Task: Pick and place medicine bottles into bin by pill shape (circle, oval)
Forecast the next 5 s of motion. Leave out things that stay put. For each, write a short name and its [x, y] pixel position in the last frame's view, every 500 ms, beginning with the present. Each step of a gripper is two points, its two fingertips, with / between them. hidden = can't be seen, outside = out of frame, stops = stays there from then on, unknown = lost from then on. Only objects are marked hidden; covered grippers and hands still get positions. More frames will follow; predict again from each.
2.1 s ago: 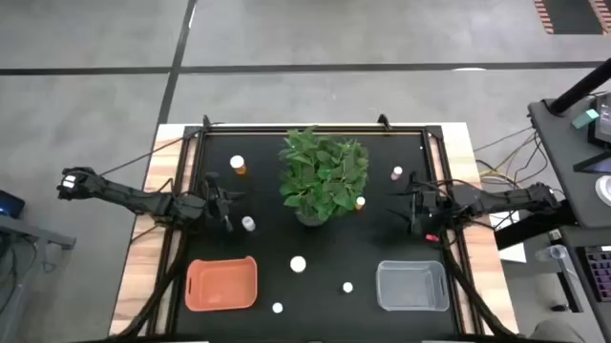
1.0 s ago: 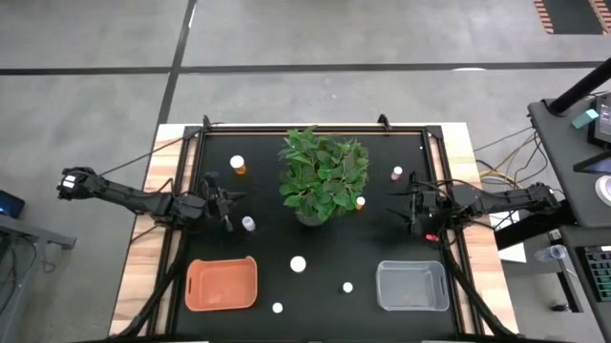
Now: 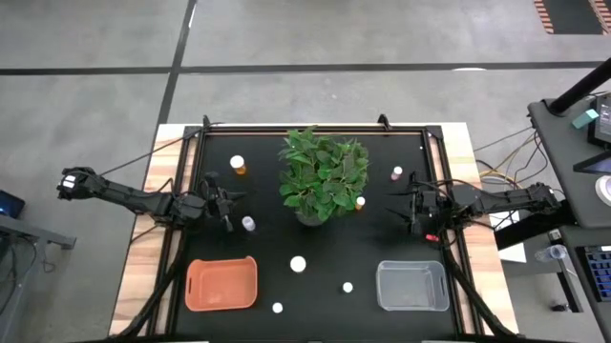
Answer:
left gripper: [245, 193]/[245, 195] [245, 193]/[245, 195] [245, 189]/[245, 191] [245, 185]/[245, 187] [245, 186]/[245, 188] [246, 182]/[246, 184] [254, 178]/[255, 183] [246, 166]/[249, 177] [251, 161]/[252, 179] [250, 160]/[251, 178] [247, 161]/[248, 176]
right gripper: [386, 194]/[386, 209] [385, 194]/[386, 208] [385, 192]/[386, 204] [385, 191]/[386, 203] [386, 189]/[387, 200] [392, 181]/[393, 192] stops

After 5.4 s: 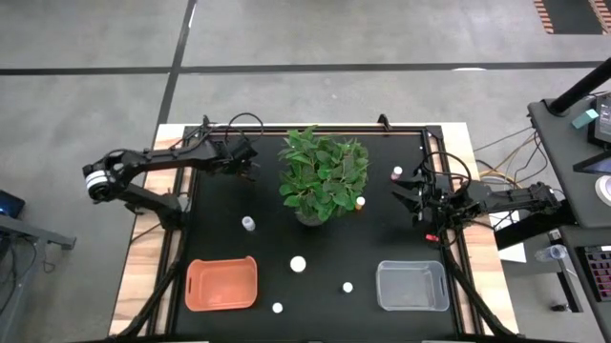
large amber pill bottle: hidden [252, 218] [273, 269] [316, 297] [329, 295] [334, 290] [338, 292] [345, 289] [381, 279] [401, 276] [397, 279]
left gripper: [244, 161]/[245, 174] [255, 206]/[246, 218] [279, 263]/[266, 275] [321, 290]/[313, 305] [330, 286]/[327, 304] [334, 281]/[332, 299] [337, 281]/[336, 301] [337, 278]/[336, 307] [335, 279]/[332, 309] stops
right gripper: [390, 181]/[390, 191] [390, 197]/[391, 208] [385, 230]/[392, 244] [376, 276]/[381, 294] [367, 286]/[368, 310] [347, 282]/[348, 307] [343, 282]/[344, 302] [350, 282]/[351, 298] [383, 272]/[383, 288] [403, 268]/[403, 283] [399, 272]/[399, 285]

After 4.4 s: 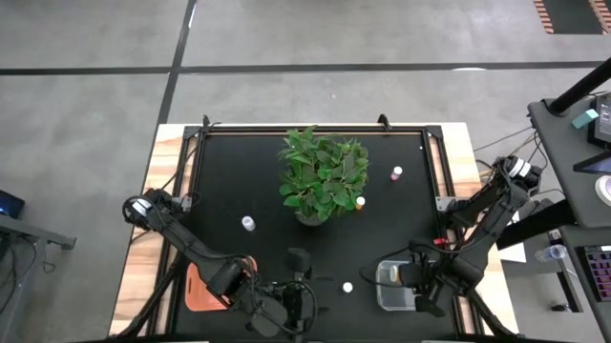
green potted plant: [324, 176] [324, 176] [324, 176] [324, 176] [324, 176] [324, 176] [325, 175] [327, 169] stops
left gripper: [333, 278]/[329, 309] [333, 278]/[329, 309] [330, 278]/[328, 308] [323, 276]/[321, 305] [304, 272]/[302, 300] [292, 270]/[291, 298] [288, 269]/[289, 298] [285, 268]/[286, 297] stops
right gripper: [404, 268]/[404, 283] [400, 271]/[400, 285] [398, 272]/[398, 285] [397, 269]/[397, 288] [393, 266]/[393, 292] [377, 249]/[376, 274] [370, 207]/[364, 227] [382, 181]/[374, 199] [392, 175]/[384, 194] [391, 171]/[385, 191] [390, 166]/[385, 187]

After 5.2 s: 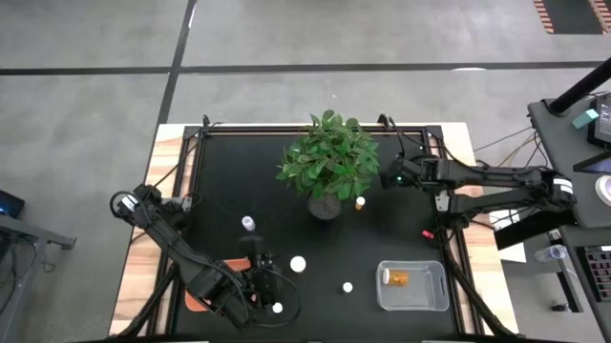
small pink pill bottle: hidden hidden hidden hidden [383, 215] [359, 260] [317, 281] [298, 284] [297, 286] [296, 287] hidden
left gripper: [282, 266]/[284, 294] [282, 266]/[284, 294] [282, 266]/[284, 294] [282, 266]/[284, 294] [283, 267]/[286, 295] [290, 270]/[292, 298] [293, 272]/[295, 301] [295, 272]/[297, 301] [297, 277]/[299, 295] [295, 282]/[296, 292] [243, 276]/[244, 286]
right gripper: [390, 165]/[386, 186] [391, 167]/[388, 183] [393, 169]/[391, 180] [395, 171]/[393, 181] [385, 200]/[390, 209] [360, 253]/[365, 263] [320, 276]/[322, 286] [302, 279]/[303, 290] [302, 280]/[303, 291] [303, 273]/[305, 298] [315, 262]/[316, 289]

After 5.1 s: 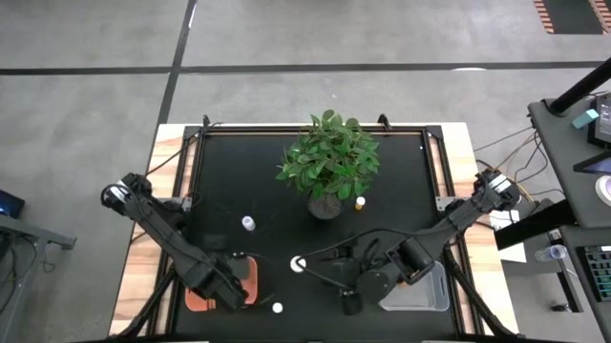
left gripper: [233, 275]/[234, 285] [226, 280]/[227, 289] [226, 277]/[228, 292] [231, 271]/[234, 293] [253, 251]/[255, 275] [262, 222]/[253, 247] [261, 220]/[251, 243] [259, 217]/[249, 239] [257, 216]/[247, 234] [254, 219]/[248, 230] [261, 226]/[257, 236]
right gripper: [318, 260]/[319, 287] [322, 264]/[323, 290] [334, 267]/[335, 293] [349, 271]/[350, 298] [367, 277]/[368, 304] [375, 274]/[377, 301] [377, 267]/[379, 293] [380, 261]/[381, 286] [382, 255]/[383, 280] stops

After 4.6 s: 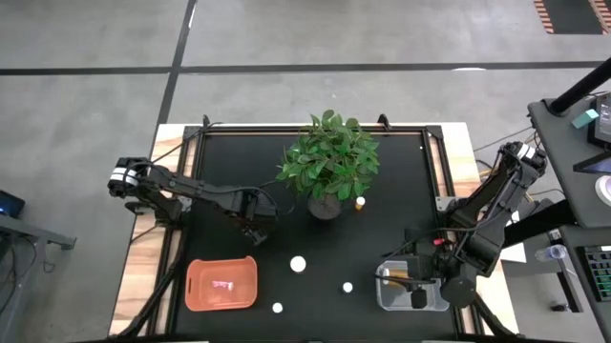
translucent white pill bottle: hidden hidden hidden hidden [333, 277] [337, 274] [341, 272] [359, 272] [364, 282] stops
left gripper: [253, 220]/[248, 230] [264, 228]/[259, 237] [287, 242]/[283, 252] [311, 257]/[308, 268] [335, 272]/[332, 283] [338, 267]/[336, 281] [339, 262]/[336, 288] [334, 264]/[331, 293] [330, 266]/[326, 295] [344, 272]/[338, 300] [343, 273]/[337, 300]
right gripper: [382, 255]/[383, 280] [381, 254]/[382, 279] [367, 257]/[368, 282] [354, 260]/[353, 286] [340, 263]/[339, 289] [339, 265]/[338, 284] [343, 266]/[342, 279] [362, 266]/[361, 278] [365, 275]/[365, 289] stops

